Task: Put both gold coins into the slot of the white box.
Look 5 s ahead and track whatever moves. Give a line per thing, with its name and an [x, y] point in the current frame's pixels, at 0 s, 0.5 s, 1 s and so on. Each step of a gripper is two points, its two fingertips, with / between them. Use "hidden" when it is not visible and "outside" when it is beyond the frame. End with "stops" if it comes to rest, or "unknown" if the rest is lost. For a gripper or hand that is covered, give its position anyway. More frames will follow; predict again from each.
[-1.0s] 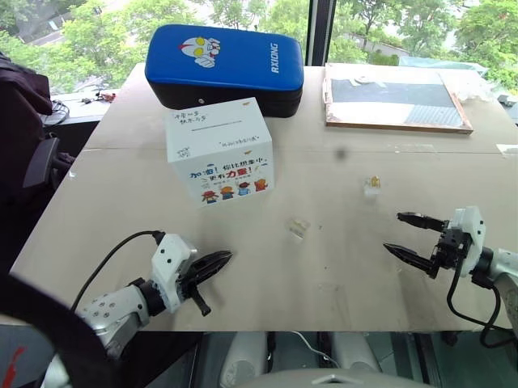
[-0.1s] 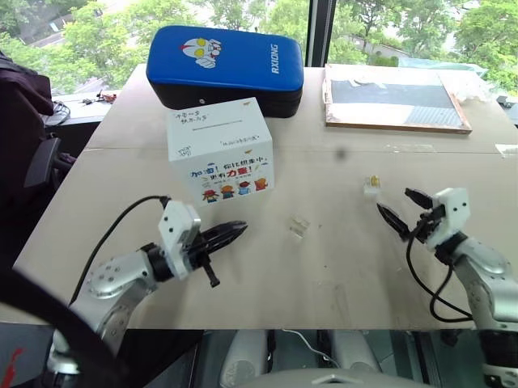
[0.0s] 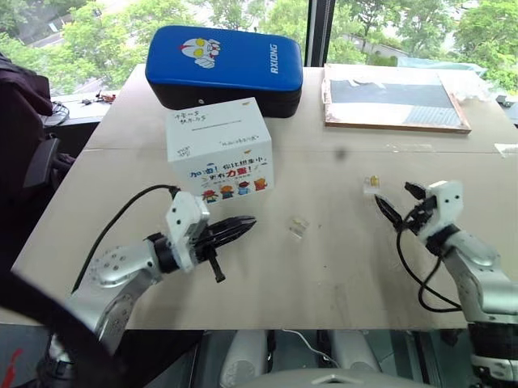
gold coin: [375, 181] [375, 181] [372, 175] [338, 158] [303, 140] [290, 139] [284, 136] [253, 118] [210, 107] [204, 121] [202, 121]
left gripper: [254, 217]/[257, 221] [270, 205]/[273, 209] [266, 209]/[268, 212] [267, 168]/[270, 174] [268, 128]/[272, 137] [278, 125]/[282, 133] [280, 127]/[283, 130] [252, 109]/[254, 113] [212, 101]/[214, 104] [205, 115]/[207, 119] [204, 117]/[206, 121]
right gripper: [374, 194]/[405, 185] [359, 179]/[383, 175] [370, 175]/[373, 172] [337, 157]/[340, 156] [304, 139]/[306, 141] [290, 139]/[293, 138] [287, 140]/[290, 136] [294, 153]/[300, 136] [301, 172]/[314, 144] [300, 172]/[314, 144] [298, 167]/[312, 139]

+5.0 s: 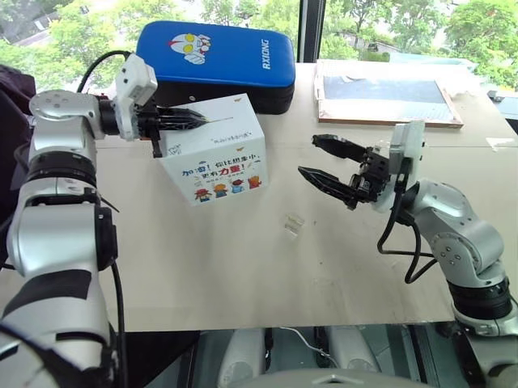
gold coin: [298, 223] [295, 222] [293, 220] [294, 217] [278, 176] [270, 139] [266, 129] [261, 133] [240, 102] [216, 109] [209, 118]
left gripper: [204, 117]/[206, 121] [199, 115]/[201, 141] [207, 150]/[204, 190] [219, 182]/[214, 225] [242, 151]/[245, 179] [249, 103]/[260, 106] [257, 115]/[260, 118] [261, 120]/[263, 123] [239, 86]/[242, 90] [222, 101]/[224, 105] [213, 113]/[215, 117]
right gripper: [298, 167]/[312, 139] [290, 201]/[303, 175] [285, 224]/[296, 204] [289, 218]/[292, 211] [274, 178]/[279, 173] [270, 140]/[273, 137] [265, 129]/[268, 127] [260, 133]/[264, 131] [258, 136]/[276, 124] [282, 155]/[304, 125] [286, 158]/[306, 126]

